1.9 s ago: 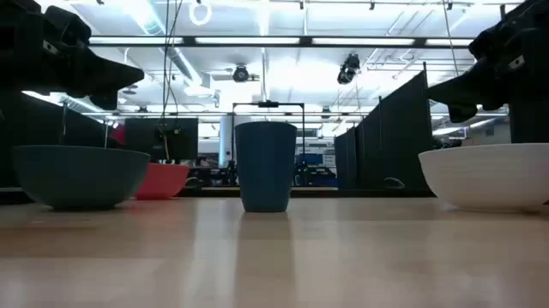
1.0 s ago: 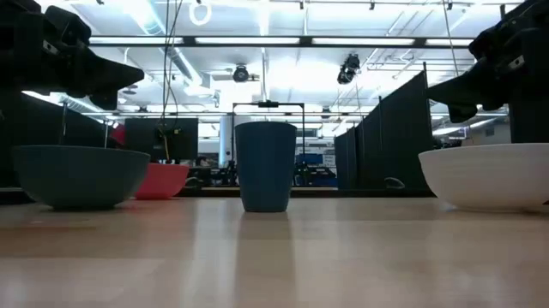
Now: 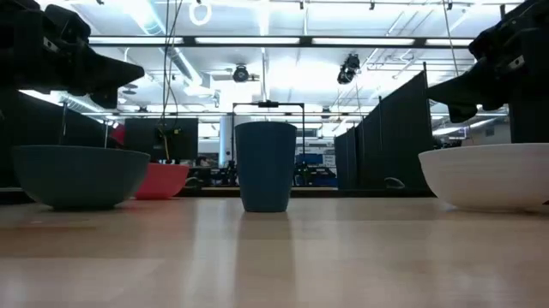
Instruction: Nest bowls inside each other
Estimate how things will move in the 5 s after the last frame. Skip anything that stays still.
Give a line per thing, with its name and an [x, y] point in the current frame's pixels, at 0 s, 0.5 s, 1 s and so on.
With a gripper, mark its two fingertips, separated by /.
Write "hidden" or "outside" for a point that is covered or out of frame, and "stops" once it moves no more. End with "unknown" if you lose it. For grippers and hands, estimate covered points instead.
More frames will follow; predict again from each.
red bowl: [156, 181] [156, 181] [156, 181] [156, 181] [156, 181] [156, 181] [151, 180] [142, 177] [132, 127] [67, 68] hidden
robot's left gripper: [142, 71]/[142, 70] [143, 51]/[143, 51] [150, 44]/[150, 44] [169, 82]/[172, 82] [163, 114]/[174, 121] [146, 137]/[155, 142] [141, 166]/[147, 170] [143, 170]/[144, 171] [148, 115]/[148, 115] [90, 49]/[90, 49] outside
robot's right gripper: [424, 97]/[424, 97] [424, 95]/[424, 95] [423, 92]/[423, 92] [420, 81]/[420, 81] [420, 58]/[420, 58] [409, 57]/[409, 57] [402, 56]/[400, 59] [402, 55]/[400, 60] [402, 57]/[400, 61] [403, 58]/[400, 62] [401, 53]/[399, 58]

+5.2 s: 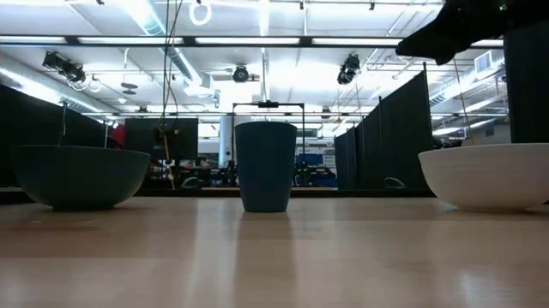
red bowl: hidden hidden hidden [1, 101] [1, 123] [0, 133] stops
robot's left gripper: outside outside outside outside outside outside outside [97, 85]/[94, 87] [102, 118]/[95, 125] [89, 139]/[82, 143] [84, 163]/[77, 168]

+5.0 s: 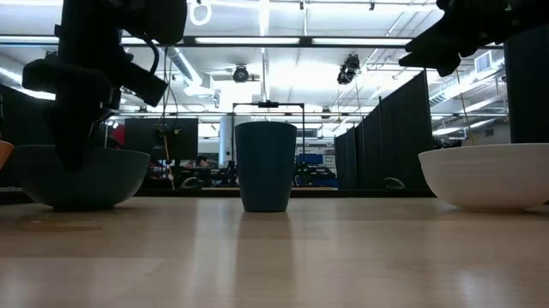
dark grey-green bowl: [81, 176] [81, 175] [46, 81] [9, 65] [2, 84] hidden hidden hidden hidden hidden hidden
robot's left gripper: [84, 163]/[77, 168] [81, 160]/[81, 160] [80, 38]/[80, 38] outside outside outside outside outside outside outside outside
robot's right gripper: [405, 51]/[400, 63] [405, 51]/[400, 63] [404, 51]/[400, 63] [404, 52]/[400, 62] [404, 51]/[400, 62] [404, 50]/[400, 62] [404, 50]/[400, 62] [404, 48]/[400, 61] [387, 51]/[384, 63] [351, 74]/[349, 83] [333, 96]/[322, 98]

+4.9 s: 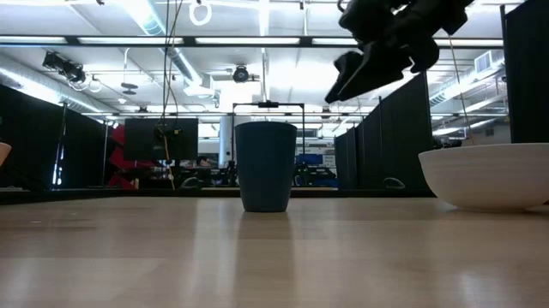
blue cup: [266, 166] [266, 166] [266, 166] [276, 163] [287, 161] [319, 153] [349, 148] [378, 147] [400, 154] [411, 173] [412, 173]
robot's left gripper: outside outside outside outside outside outside outside outside outside outside [97, 7]/outside
robot's right gripper: [338, 98]/[328, 101] [314, 87]/[305, 88] [282, 98]/[283, 106] [285, 141]/[287, 146] [289, 145]/[289, 145] [324, 128]/[324, 128] [342, 119]/[342, 119] [386, 123]/[386, 123] [405, 143]/[405, 143] [410, 151]/[411, 152] [404, 143]/[408, 146]

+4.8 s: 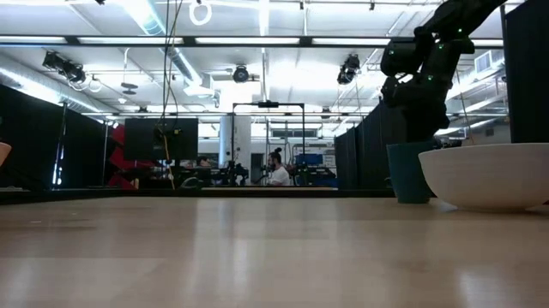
red bowl: hidden hidden hidden hidden hidden hidden hidden hidden hidden [161, 100] [226, 118]
dark grey-green bowl: hidden hidden hidden hidden hidden hidden hidden hidden hidden [160, 84] [223, 104]
orange bowl: [3, 154] [3, 154] [3, 154] [3, 154] [3, 154] [3, 153] [3, 154] [3, 154] [71, 135] [138, 117] [228, 127]
robot's left gripper: [107, 0]/outside [37, 12]/outside outside outside outside outside outside outside outside [108, 111]/[108, 111] [226, 120]/[226, 120]
robot's right gripper: [409, 151]/[412, 153] [393, 116]/[398, 119] [392, 86]/[397, 91] stops

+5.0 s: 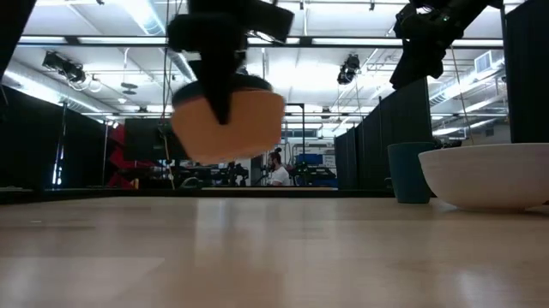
red bowl: [226, 118] [271, 138] [274, 159] [275, 163] [281, 172] stops
dark grey-green bowl: [223, 104] [269, 121] [273, 142] [274, 144] [280, 154] stops
orange bowl: [228, 127] [274, 147] [275, 168] [276, 170] [281, 181] stops
robot's left gripper: [226, 120]/[226, 120] [250, 142]/[250, 142] [254, 162]/[254, 162] [255, 164]/[255, 164] [257, 164]/[254, 165] [282, 102]/[278, 104] [271, 29]/[270, 28] outside outside outside outside
robot's right gripper: [392, 83]/[395, 88] [392, 83]/[395, 88] [393, 84]/[396, 88] [393, 84]/[396, 88] [393, 83]/[396, 89] [389, 76]/[391, 83] [397, 26]/[394, 36] outside outside [438, 10]/[434, 16] [406, 25]/[403, 29]

